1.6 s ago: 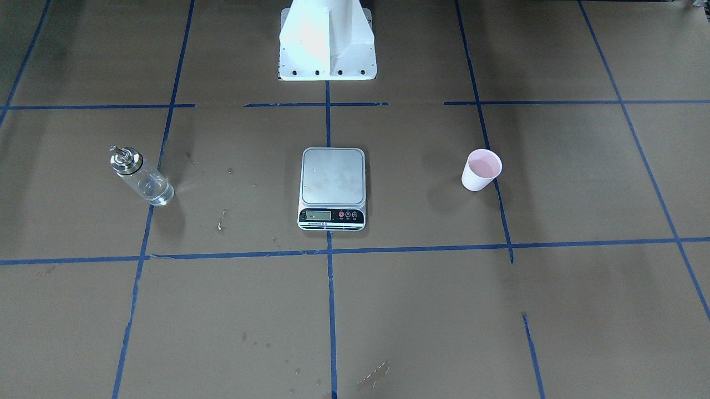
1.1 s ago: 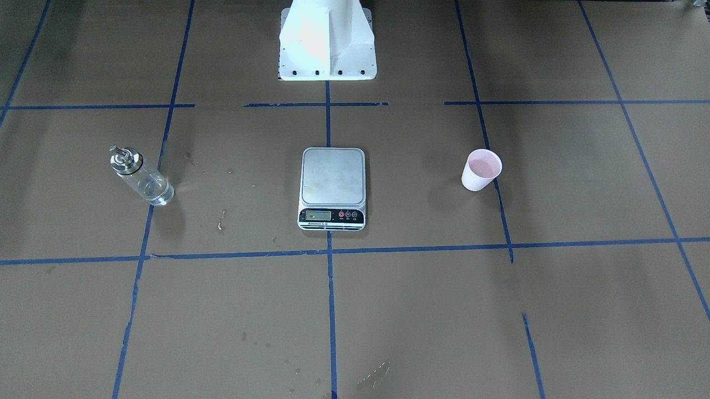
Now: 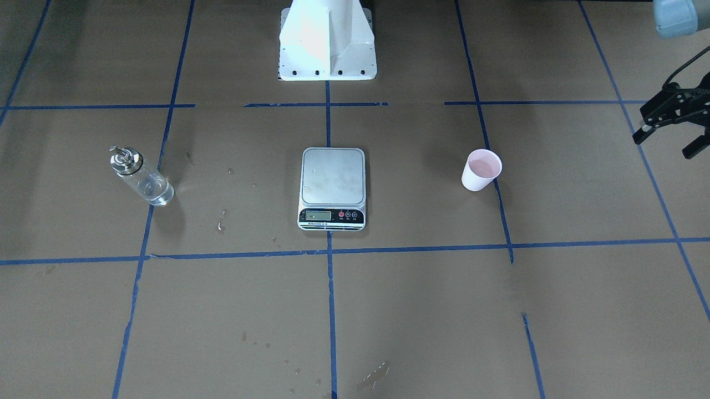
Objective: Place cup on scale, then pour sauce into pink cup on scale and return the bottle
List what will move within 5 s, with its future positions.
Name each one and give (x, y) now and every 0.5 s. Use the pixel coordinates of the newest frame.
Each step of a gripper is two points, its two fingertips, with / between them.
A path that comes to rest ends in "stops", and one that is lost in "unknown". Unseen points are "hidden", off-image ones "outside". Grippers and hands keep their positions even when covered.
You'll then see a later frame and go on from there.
pink cup: (481, 170) (481, 170) (481, 170) (481, 170) (481, 170) (481, 170) (481, 170) (481, 170) (484, 165) (470, 150) (412, 145)
robot's left gripper: (681, 155)/(635, 141) (597, 144)/(558, 138) (547, 146)/(510, 149) (523, 148)/(488, 152) (514, 151)/(479, 155) (514, 153)/(479, 157) (513, 156)/(481, 161) (506, 160)/(482, 163) (497, 161)/(495, 161) (496, 146)/(495, 146) (427, 129)/(426, 129)

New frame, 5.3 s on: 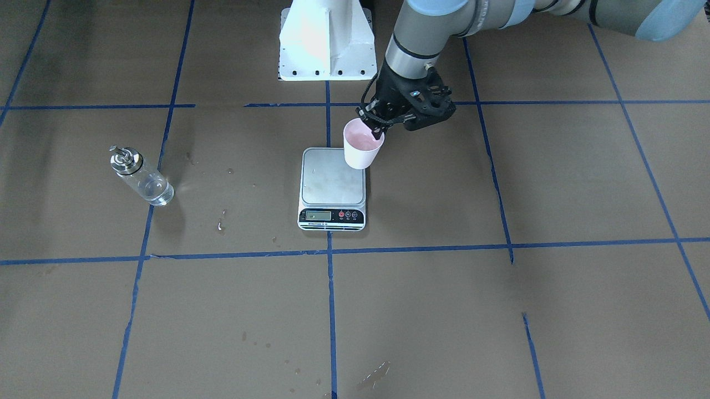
pink cup: (362, 144) (348, 156) (336, 166) stops
robot's left gripper: (379, 135)/(378, 136) (352, 153)/(350, 153) (351, 156)/(350, 157) (349, 154)/(348, 155) (355, 157)/(346, 160) (377, 140)/(342, 151) (408, 128)/(368, 135) (461, 140)/(417, 144) (484, 143)/(439, 146) (498, 146)/(452, 147) (569, 156)/(521, 153)
robot's right gripper: outside outside outside outside outside outside outside (26, 91)/outside (110, 100)/(69, 98) (151, 110)/(108, 110) (152, 129)/(107, 128)

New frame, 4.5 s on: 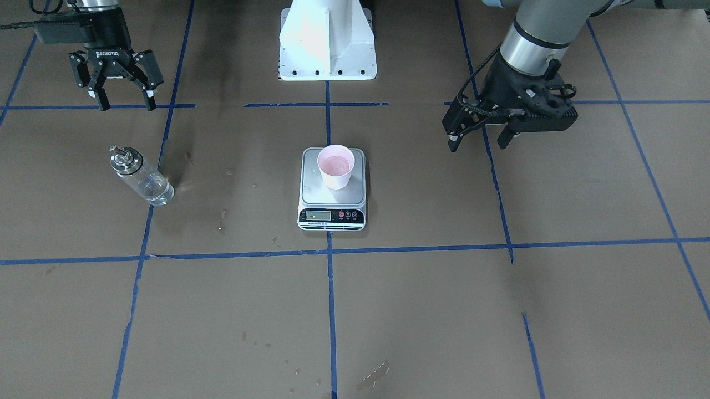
clear bottle with metal spout: (142, 177) (142, 177) (142, 177) (142, 177) (142, 177) (142, 177) (141, 177) (148, 171) (155, 165) (162, 159) (180, 158)
robot's left gripper: (499, 146)/(453, 147) (571, 156)/(523, 153) (652, 163)/(599, 156) (680, 176)/(626, 168) (681, 177)/(627, 169) (681, 177)/(627, 169) (681, 178)/(626, 169) (680, 178)/(626, 170) (679, 177)/(625, 169) (680, 175)/(626, 168) (709, 173)/(653, 161)
robot's right gripper: (151, 111)/(108, 110) (152, 130)/(107, 128) (158, 152)/(115, 151) (164, 166)/(122, 164) (166, 171)/(124, 169) (167, 176)/(124, 174) (161, 180)/(118, 178) (159, 188)/(128, 186) (161, 184)/(128, 185) (183, 171)/(149, 174) (200, 173)/(164, 177)

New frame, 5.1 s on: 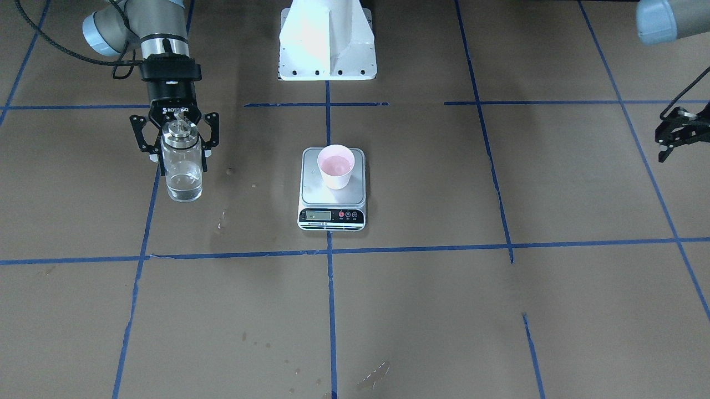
clear bottle with metal spout: (182, 158) (192, 159) (202, 160) (218, 163) (236, 168) (243, 170) (248, 171) (251, 167) (253, 163) (256, 159) (259, 155)
robot's left gripper: outside/(662, 160) outside outside outside outside outside outside outside outside stops
robot's right gripper: (201, 174)/(165, 177) (206, 178)/(169, 177) (210, 178)/(176, 172) (231, 181)/(208, 172) (236, 185)/(221, 174) (232, 185)/(223, 171) (242, 187)/(236, 173) (243, 184)/(244, 169) (242, 179)/(248, 163) (240, 174)/(252, 157) (243, 169)/(259, 153)

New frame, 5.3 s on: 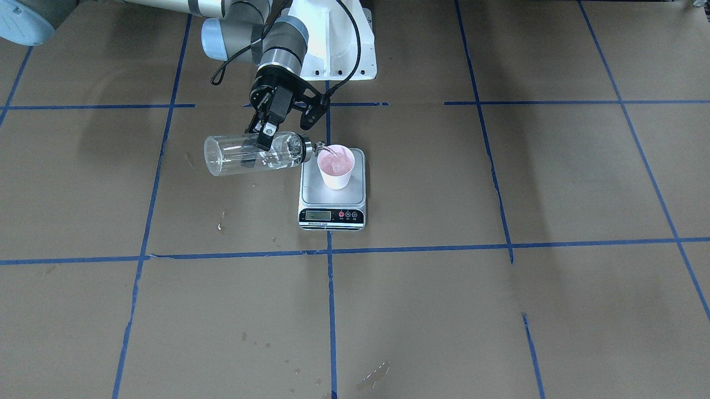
clear bottle with metal spout: (261, 153) (258, 156) (257, 160) (255, 162) (252, 160) (249, 150) (251, 141) (215, 159) (184, 167) (155, 173) (145, 176)
robot's right gripper: (245, 169)/(260, 152) (245, 171)/(254, 153) (246, 177)/(249, 160) (249, 181)/(246, 164) (249, 178)/(239, 163) (253, 167)/(230, 156) (263, 160)/(229, 155) (232, 176)/(197, 173) (195, 185)/(163, 181) (170, 189)/(140, 183) (158, 189)/(129, 182)

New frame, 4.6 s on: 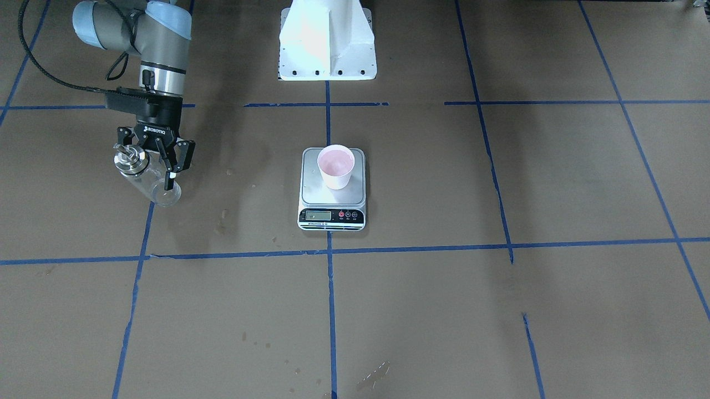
robot's right gripper: (166, 190)/(136, 183) (156, 189)/(128, 181) (157, 189)/(129, 181) (157, 190)/(129, 182) (162, 188)/(126, 178) (167, 183)/(128, 173) (166, 162)/(126, 149) (150, 126)/(105, 110) (120, 97)/(66, 83) (53, 87)/outside outside

